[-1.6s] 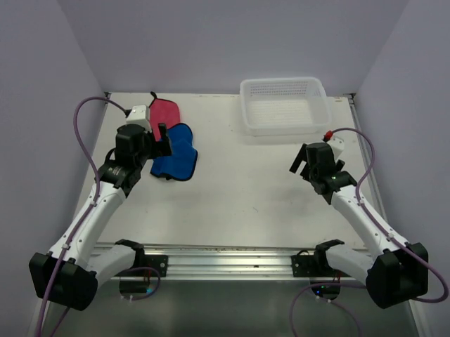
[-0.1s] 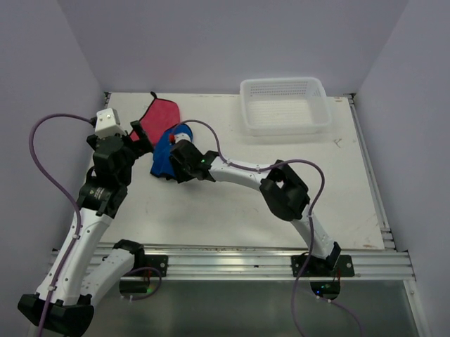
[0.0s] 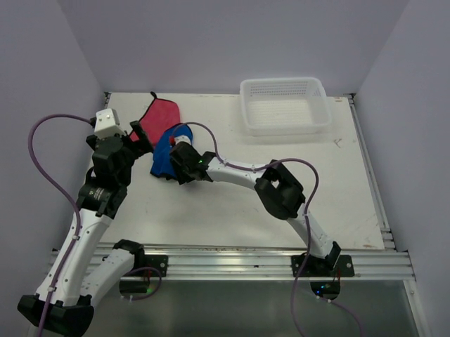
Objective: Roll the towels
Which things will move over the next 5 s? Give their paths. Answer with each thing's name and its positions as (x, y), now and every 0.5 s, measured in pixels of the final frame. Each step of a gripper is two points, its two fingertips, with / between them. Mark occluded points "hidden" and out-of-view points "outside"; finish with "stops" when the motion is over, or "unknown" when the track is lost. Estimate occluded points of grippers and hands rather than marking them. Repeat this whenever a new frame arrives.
blue towel with black backing: (175, 153) (178, 152) (181, 152) (216, 163) (239, 174) (244, 176) stops
robot's left gripper: (117, 141)/(144, 132) (117, 140)/(144, 132) (117, 141)/(144, 132) (122, 141)/(149, 133) (148, 149)/(172, 145) (177, 156)/(196, 155) (224, 181)/(238, 191) (251, 186)/(261, 200) (251, 191)/(260, 203) (253, 192)/(254, 192) (243, 179)/(243, 180)
robot's right gripper: (181, 178)/(191, 173) (186, 174)/(190, 172) (198, 170)/(199, 170) (250, 167)/(251, 167) (290, 189)/(290, 189) (290, 193)/(291, 194) (292, 188)/(292, 188) (295, 187)/(295, 187) (296, 187)/(297, 187) (296, 187)/(297, 187) (294, 178)/(294, 178)

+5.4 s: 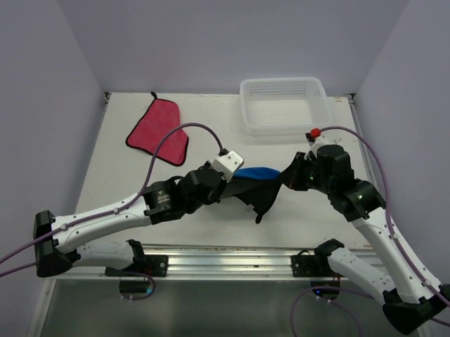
blue towel with black backing: (252, 189) (245, 202) (240, 205) (238, 203) (236, 202) stops
robot's left gripper: (226, 178)/(226, 178) (219, 189)/(219, 189) (218, 193)/(218, 193) (221, 185)/(221, 185) (218, 184)/(221, 187) (214, 188)/(221, 195) (198, 197)/(209, 200) (194, 195)/(203, 194) (197, 195)/(205, 194) (202, 195)/(204, 195) (203, 194)/(203, 194)
robot's right gripper: (279, 176)/(280, 176) (282, 185)/(283, 185) (280, 187)/(281, 187) (273, 177)/(274, 177) (269, 177)/(269, 177) (264, 183)/(264, 183) stops

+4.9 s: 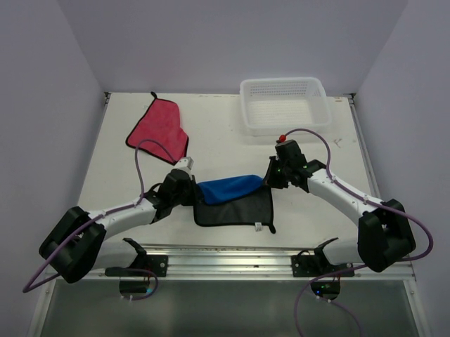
robot's left gripper: (203, 195)/(203, 195) (203, 189)/(203, 189) (200, 192)/(200, 192) (198, 196)/(198, 196) (196, 204)/(196, 204) (196, 206)/(196, 206) (197, 210)/(197, 210) (193, 213)/(196, 213) (187, 202)/(193, 202) (202, 199)/(204, 199) (202, 214)/(204, 214)
robot's right gripper: (263, 184)/(263, 184) (266, 185)/(266, 185) (271, 192)/(271, 192) (271, 207)/(272, 207) (270, 213)/(270, 213) (269, 219)/(269, 219) (265, 219)/(272, 219) (266, 217)/(275, 217) (268, 204)/(274, 204) (270, 194)/(272, 195) (270, 189)/(271, 189)

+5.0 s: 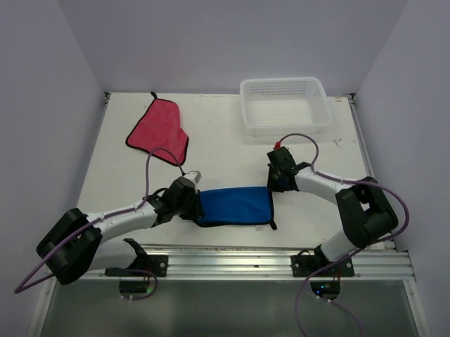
blue towel with black backing: (235, 206) (233, 205) (233, 205) (233, 205) (239, 206) (243, 204) (237, 205) (230, 206) (228, 207) (226, 208) (225, 208)
robot's left gripper: (202, 214)/(204, 214) (201, 212)/(208, 213) (202, 180)/(219, 182) (189, 197)/(206, 197) (191, 200)/(198, 200) (199, 203)/(202, 203) (202, 204)/(205, 204) stops
robot's right gripper: (269, 189)/(271, 189) (267, 184)/(274, 184) (268, 199)/(276, 200) (269, 201)/(273, 201) (276, 203)/(276, 203) (279, 194)/(279, 194) (263, 189)/(263, 189) (236, 194)/(236, 194) (222, 201)/(222, 201) (211, 203)/(211, 203) (208, 206)/(208, 206)

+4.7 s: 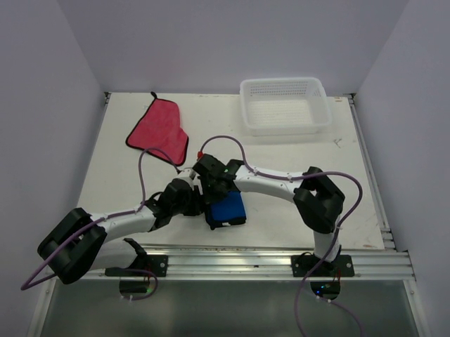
robot's left gripper: (203, 206)/(207, 206) (201, 207)/(205, 207) (193, 204)/(202, 204) (194, 199)/(202, 198) (213, 184)/(214, 184) (208, 200)/(209, 200) (208, 201)/(208, 201) (207, 202)/(207, 202) (207, 202)/(207, 202) (206, 203)/(207, 203) (202, 196)/(207, 197)
robot's right gripper: (208, 203)/(208, 203) (208, 206)/(208, 206) (201, 199)/(208, 198) (228, 178)/(230, 178) (239, 184)/(240, 184) (235, 187)/(236, 187) (235, 190)/(236, 190) (236, 181)/(237, 181) (238, 210)/(239, 210) (237, 214)/(238, 214) (235, 204)/(240, 204)

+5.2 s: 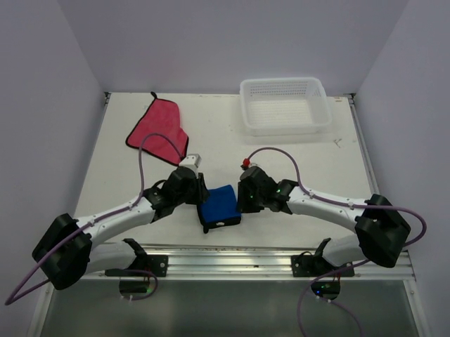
robot's left gripper: (204, 193)/(209, 194) (213, 215)/(213, 215) (214, 224)/(214, 224) (205, 212)/(216, 214) (215, 193)/(232, 196) (222, 185)/(239, 189) (226, 188)/(240, 193) (224, 192)/(236, 196) (226, 189)/(235, 193) (228, 190)/(231, 191) (229, 190)/(231, 190)
robot's right gripper: (236, 210)/(240, 209) (235, 209)/(239, 209) (236, 210)/(239, 210) (238, 209)/(245, 210) (238, 218)/(245, 220) (234, 217)/(240, 219) (232, 218)/(237, 220) (231, 218)/(235, 220) (228, 220)/(230, 221) (228, 220)/(228, 220) (237, 219)/(238, 219)

